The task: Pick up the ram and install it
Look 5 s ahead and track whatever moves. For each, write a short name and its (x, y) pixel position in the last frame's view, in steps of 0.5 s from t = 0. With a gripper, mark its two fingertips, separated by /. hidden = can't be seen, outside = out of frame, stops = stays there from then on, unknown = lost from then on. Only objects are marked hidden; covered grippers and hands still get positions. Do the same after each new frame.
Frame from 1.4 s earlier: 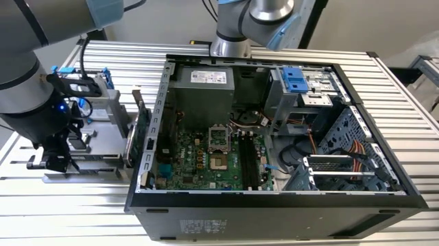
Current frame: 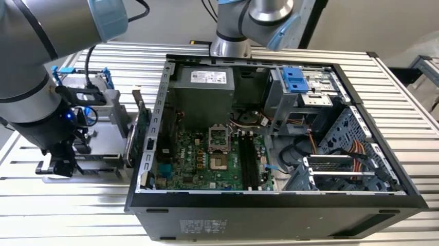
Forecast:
gripper: (85, 142)/(72, 180) (87, 142)/(74, 179) (87, 144)/(74, 181) (88, 146)/(74, 183) (88, 147)/(75, 185) (89, 149)/(76, 186) (89, 150)/(76, 187) (89, 151)/(76, 188) (89, 151)/(76, 188) (89, 151)/(76, 188) (86, 170)/(85, 172)

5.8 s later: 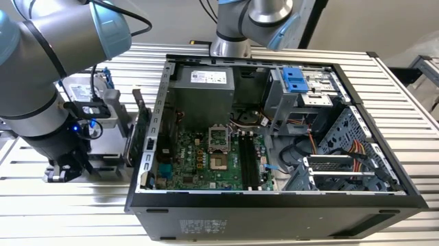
black RAM stick: (83, 172) (83, 172) (83, 170) (82, 170) (81, 169) (80, 167) (78, 165) (76, 164) (74, 162) (72, 161) (71, 159)
gripper: (86, 171)/(86, 171) (85, 171)/(85, 171) (85, 170)/(85, 170) (84, 169)/(84, 169) (83, 168)/(83, 168) (82, 166)/(82, 166) (80, 164)/(80, 164) (79, 163)/(79, 163) (78, 161)/(78, 161) stops

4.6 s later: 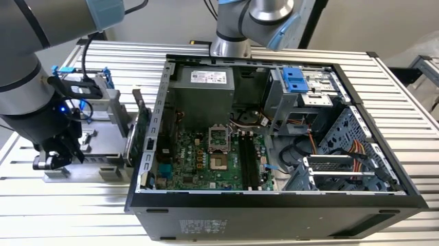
black RAM stick: (72, 161) (71, 159) (69, 157) (67, 156) (66, 154) (64, 153) (62, 151) (60, 149) (58, 147) (56, 144) (55, 141)
gripper: (77, 160)/(77, 160) (76, 158)/(76, 158) (75, 157)/(75, 157) (74, 155)/(74, 155) (72, 154)/(72, 154) (71, 152)/(71, 152) (70, 150)/(70, 150) (68, 148)/(68, 148) (66, 145)/(66, 145) (65, 143)/(65, 143) (63, 140)/(63, 140)

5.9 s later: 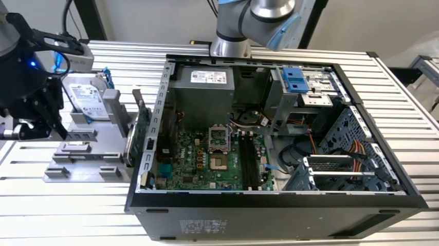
black RAM stick: (51, 137) (49, 134) (48, 131) (46, 128) (44, 126) (42, 123) (40, 120) (38, 118) stops
gripper: (59, 135)/(59, 135) (57, 132)/(57, 132) (55, 130)/(55, 130) (53, 127)/(53, 127) (51, 124)/(51, 124) (49, 121)/(49, 121) (47, 118)/(47, 118) (45, 116)/(45, 116) stops

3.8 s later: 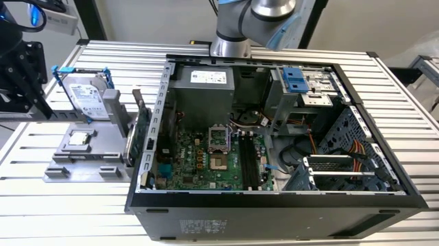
black RAM stick: (37, 116) (38, 116) (40, 115) (41, 115) (44, 115) (54, 115) (63, 115) (73, 115) (83, 115) (90, 115) (96, 115)
gripper: (43, 114)/(43, 114) (43, 113)/(43, 113) (42, 113)/(42, 113) (47, 113)/(47, 113) (54, 113)/(54, 113) (63, 113)/(63, 113) (72, 113)/(72, 113) (82, 113)/(82, 113) (91, 114)/(91, 114) (99, 114)/(99, 114) (105, 114)/(105, 114)

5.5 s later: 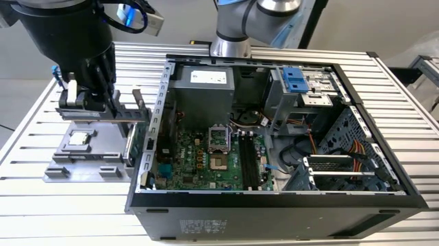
black RAM stick: (102, 115) (107, 115) (110, 115) (114, 115) (118, 115) (126, 115) (132, 115) (139, 115) (146, 115) (153, 115) (157, 115)
gripper: (111, 114)/(111, 114) (116, 114)/(116, 114) (119, 114)/(119, 114) (123, 114)/(123, 114) (129, 114)/(129, 114) (136, 114)/(136, 114) (142, 114)/(142, 114) (149, 114)/(149, 114) (156, 114)/(156, 114) (162, 114)/(162, 114) (168, 114)/(168, 114)

